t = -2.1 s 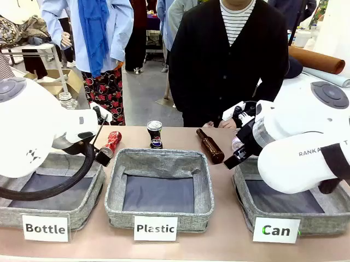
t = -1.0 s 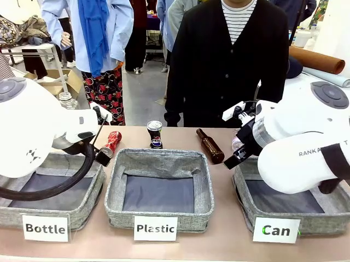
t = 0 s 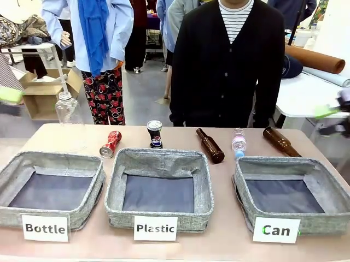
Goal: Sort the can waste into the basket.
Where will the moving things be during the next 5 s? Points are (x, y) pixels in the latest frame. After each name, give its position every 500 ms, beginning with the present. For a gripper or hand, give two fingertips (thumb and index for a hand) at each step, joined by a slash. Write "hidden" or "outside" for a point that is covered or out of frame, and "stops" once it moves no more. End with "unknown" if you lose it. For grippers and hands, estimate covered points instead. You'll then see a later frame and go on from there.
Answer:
brown glass bottle: (282, 144) (282, 144) (282, 144) (277, 134) (253, 86) (217, 78) (163, 85) (98, 129) (72, 179) (65, 192) (63, 192)
hand on the left: outside outside outside outside (228, 75)/(227, 85) (219, 71)/(220, 82) (170, 80)/(160, 84) (104, 126)/(86, 126) (85, 169)/(63, 166) (97, 140)/(91, 143) (182, 88)/(183, 93)
hand on the right: outside (251, 119)/(256, 123) (273, 108)/(286, 112) (264, 133)/(285, 136) (240, 83)/(249, 95) (229, 78)/(226, 90) (217, 86)/(224, 90) outside outside outside outside
robot's left gripper: (23, 101)/(27, 113) outside outside outside (82, 134)/(71, 133) (113, 119)/(98, 115) (92, 101)/(87, 103) outside outside outside outside
robot's right gripper: (312, 134)/(307, 115) outside outside outside stops

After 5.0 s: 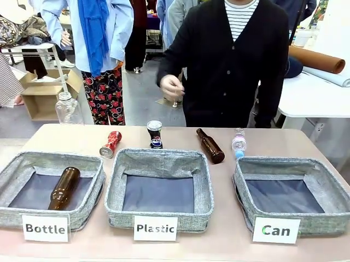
small plastic bottle with blue cap: (239, 144) (239, 144) (239, 144) (240, 143) (240, 138) (232, 118) (193, 171) (169, 192) (155, 194) (160, 194) (168, 195)
hand on the right: outside outside outside (232, 113)/(235, 119) (230, 134)/(249, 143) (221, 117)/(239, 123) (186, 160)/(202, 174) (184, 163)/(204, 175) (228, 114)/(229, 121) outside outside
robot's left gripper: outside (101, 161)/(93, 151) (114, 167)/(105, 156) (114, 132)/(104, 113) (135, 116)/(137, 92) (116, 127)/(127, 109) (119, 133)/(131, 116) (45, 130)/(68, 107) (44, 143)/(64, 115) (119, 138)/(129, 116) (145, 124)/(151, 108)

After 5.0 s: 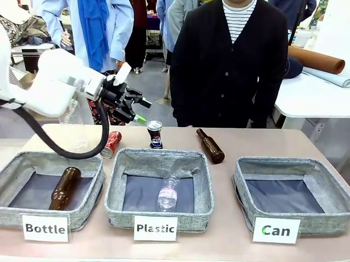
small plastic bottle with blue cap: (168, 195) (182, 195) stops
brown glass bottle: (211, 146) (211, 146) (209, 145) (180, 127) (106, 109) (34, 177) (29, 187) stops
hand on the left: outside (223, 105)/(220, 110) (217, 136)/(204, 145) (188, 127)/(174, 132) (120, 116)/(97, 115) (49, 173)/(21, 170) (40, 169)/(19, 164) (124, 110)/(119, 113) (187, 84)/(184, 89) (207, 95)/(205, 97) (165, 87)/(161, 90)
robot's left gripper: (145, 124)/(151, 108) (147, 130)/(152, 116) (148, 138)/(153, 125) (122, 118)/(129, 101) (42, 135)/(56, 104) outside outside outside (108, 111)/(111, 87) (135, 125)/(140, 106) (135, 135)/(139, 117)

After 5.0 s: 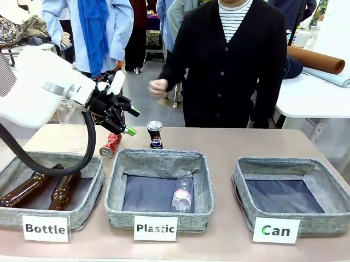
large clear plastic bottle: (72, 122) (72, 122) (73, 122) (80, 90) (138, 101) (139, 171) (136, 187) stops
hand on the left: (165, 87)/(161, 90) outside (74, 104)/(57, 106) (86, 68)/(68, 73) (153, 71)/(125, 79) (153, 150)/(118, 161) (155, 114)/(135, 121) outside outside outside outside
robot's left gripper: (135, 135)/(139, 117) (116, 128)/(124, 109) (1, 122)/(12, 90) outside outside outside (20, 74)/outside (111, 103)/(104, 85) (132, 121)/(130, 103) (142, 136)/(143, 121) (144, 134)/(145, 122)

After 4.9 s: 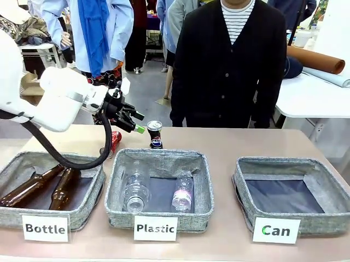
crushed black Pepsi can: (155, 136) (155, 136) (157, 136) (157, 135) (145, 121) (124, 86) (107, 98) (130, 100) (281, 120) (303, 161) (311, 170)
robot's left gripper: (143, 132)/(144, 120) (151, 138)/(153, 127) (162, 142)/(164, 134) (164, 139)/(165, 136) (162, 125)/(163, 123) (139, 89)/(139, 89) (118, 109)/(118, 109) (149, 103)/(149, 103) (307, 128)/(307, 128) (329, 181)/(329, 181) (332, 182)/(332, 182)

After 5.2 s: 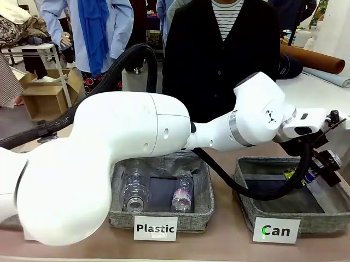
crushed black Pepsi can: (312, 170) (314, 171) (290, 189) (272, 196) (267, 189) stops
robot's left gripper: (336, 187)/(327, 177) (335, 185)/(321, 169) (332, 171)/(317, 154) (271, 130)/(256, 118) (155, 121)/(140, 119) (59, 139)/(60, 148) (68, 140)/(68, 147) (66, 139)/(65, 146) (92, 136)/(77, 140) (109, 129)/(88, 132) (123, 128)/(102, 131)
robot's right gripper: outside outside outside outside (268, 149)/(258, 126) (241, 141)/(241, 112) (237, 142)/(236, 113) stops

